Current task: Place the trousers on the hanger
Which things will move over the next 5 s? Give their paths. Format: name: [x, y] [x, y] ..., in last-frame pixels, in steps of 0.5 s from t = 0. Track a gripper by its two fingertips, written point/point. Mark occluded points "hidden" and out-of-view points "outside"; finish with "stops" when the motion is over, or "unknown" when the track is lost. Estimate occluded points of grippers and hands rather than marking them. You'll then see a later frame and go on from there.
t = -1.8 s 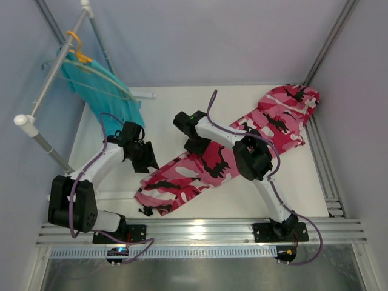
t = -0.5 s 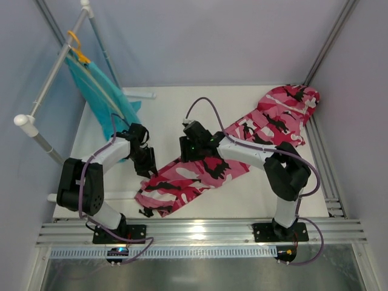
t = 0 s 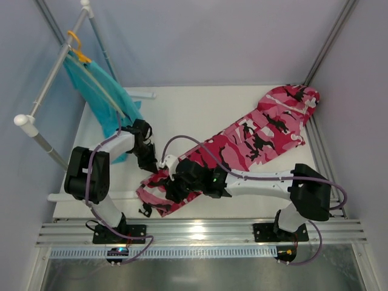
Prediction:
pale green hanger: [93, 82] [93, 81] [92, 78] [91, 77] [90, 77] [91, 77] [91, 78] [92, 76] [92, 73] [94, 74] [97, 74]
robot's left gripper: [158, 173]/[158, 173] [159, 172]/[159, 172] [163, 169]/[163, 169] [166, 170]/[166, 170] [168, 170]/[168, 170] [168, 170]/[169, 170] [170, 168]/[171, 168] [158, 161]/[167, 159] [147, 156]/[158, 154] [158, 179]/[163, 178] [162, 191]/[164, 191]
robot's right gripper: [167, 196]/[173, 188] [162, 210]/[165, 204] [161, 206]/[161, 206] [161, 208]/[164, 205] [164, 207]/[169, 200] [165, 203]/[165, 203] [161, 205]/[161, 205] [159, 205]/[167, 200] [200, 154]/[210, 157] [208, 132]/[215, 136] [221, 133]/[227, 137]

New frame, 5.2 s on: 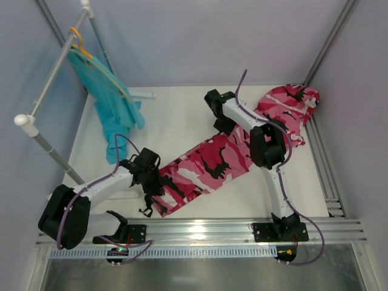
robot's left gripper: [162, 194]/[164, 193] [163, 194]/[164, 194] [164, 194]/[166, 194] [166, 194]/[167, 193] [167, 194]/[168, 193] [163, 191]/[170, 189] [175, 200]/[182, 199] [178, 200]/[184, 199] [175, 201]/[181, 199] [169, 201]/[175, 200] [169, 201]/[177, 199]
robot's right gripper: [223, 133]/[229, 136] [226, 134]/[226, 134] [231, 131]/[231, 131] [236, 127]/[236, 127] [235, 118]/[235, 118] [228, 114]/[235, 114] [261, 129]/[273, 136] [266, 140]/[277, 149] [282, 149]/[282, 149] [291, 146]/[291, 146] [285, 142]/[291, 148]

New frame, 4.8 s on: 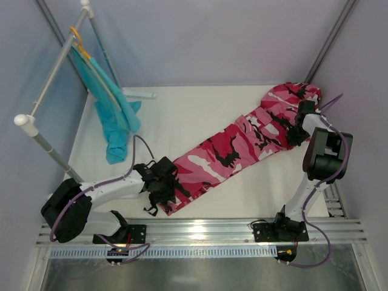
robot's left gripper: [168, 203]/[175, 202] [176, 201]/[184, 200] [176, 205]/[183, 204] [175, 205]/[182, 204] [174, 206]/[182, 204] [179, 194]/[188, 193] [176, 184]/[184, 182] [166, 170]/[178, 168] [136, 142]/[150, 137] [124, 139]/[141, 133] [120, 132]/[139, 125]
robot's right gripper: [289, 144]/[291, 146] [263, 142]/[273, 150] [264, 154]/[274, 163] [273, 152]/[273, 152] [282, 145]/[283, 146] [276, 130]/[284, 136] [271, 142]/[278, 148] [263, 143]/[275, 150] [180, 159]/[195, 151] [154, 193]/[165, 179] [151, 202]/[161, 189]

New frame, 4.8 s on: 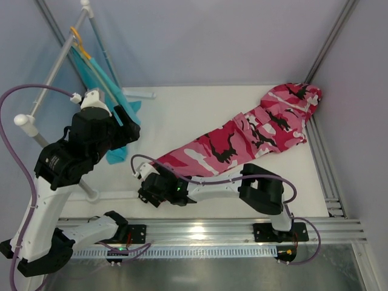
pink camouflage trousers: [236, 141] [237, 141] [238, 140] [239, 139] [238, 139] [237, 139] [235, 139] [229, 140] [226, 141] [228, 139] [228, 136]
robot's left gripper: [121, 133]/[138, 126] [118, 132]/[136, 125] [126, 158]/[144, 150] [139, 191]/[155, 179] [143, 186]/[157, 170] [149, 184]/[157, 173] [146, 167]/[146, 167] [130, 165]/[130, 165] [126, 159]/[126, 159] [139, 145]/[139, 145] [150, 131]/[151, 131]
robot's right gripper: [152, 196]/[163, 182] [154, 201]/[160, 193] [167, 191]/[167, 191] [163, 182]/[163, 182] [161, 183]/[162, 183] [160, 184]/[160, 184] [163, 178]/[171, 174] [204, 156]/[213, 157] [220, 139]/[234, 144] [280, 139]/[291, 151] [281, 146]/[291, 156]

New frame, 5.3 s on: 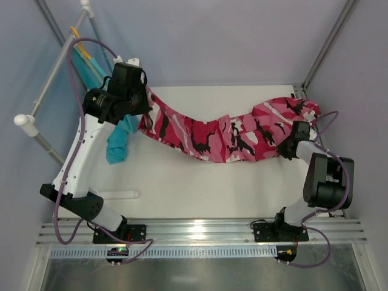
pink camouflage trousers: [228, 133] [221, 136] [220, 138] [219, 138] [213, 137] [215, 140] [213, 140] stops
robot's left gripper: [147, 108]/[148, 108] [141, 100]/[141, 100] [138, 99]/[139, 99] [145, 91]/[145, 91] [140, 79]/[140, 79] [150, 85]/[150, 84] [155, 80]/[155, 80] [156, 82]/[157, 82] [159, 85]/[159, 85] [160, 90]/[161, 90] [160, 91]/[161, 91]
robot's right gripper: [278, 152]/[279, 152] [234, 164]/[241, 168] [289, 120]/[301, 132] [279, 155]/[282, 157] [284, 152]/[295, 162] [280, 155]/[287, 164] [278, 149]/[288, 160] [277, 151]/[284, 159] [257, 142]/[258, 142] [244, 178]/[258, 182] [277, 165]/[287, 180]

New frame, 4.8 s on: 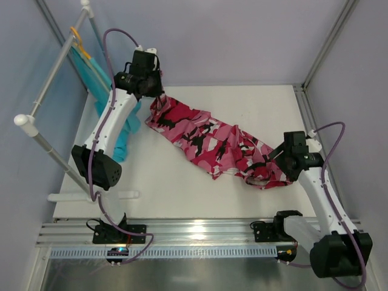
robot's left gripper: [161, 92]/[161, 92] [158, 90]/[158, 90] [138, 77]/[138, 77] [124, 74]/[125, 74] [128, 73]/[128, 73] [135, 79]/[136, 79] [130, 78]/[131, 78] [131, 78]/[131, 78] [134, 80]/[134, 80] [130, 80]/[131, 80] [126, 79]/[126, 79]
robot's right gripper: [272, 158]/[284, 171] [283, 169]/[289, 183] [315, 179]/[315, 179] [312, 173]/[313, 174] [265, 133]/[283, 140] [242, 153]/[260, 153] [273, 155]/[273, 155] [247, 151]/[264, 151] [245, 168]/[261, 166] [279, 159]/[279, 159] [301, 154]/[301, 154]

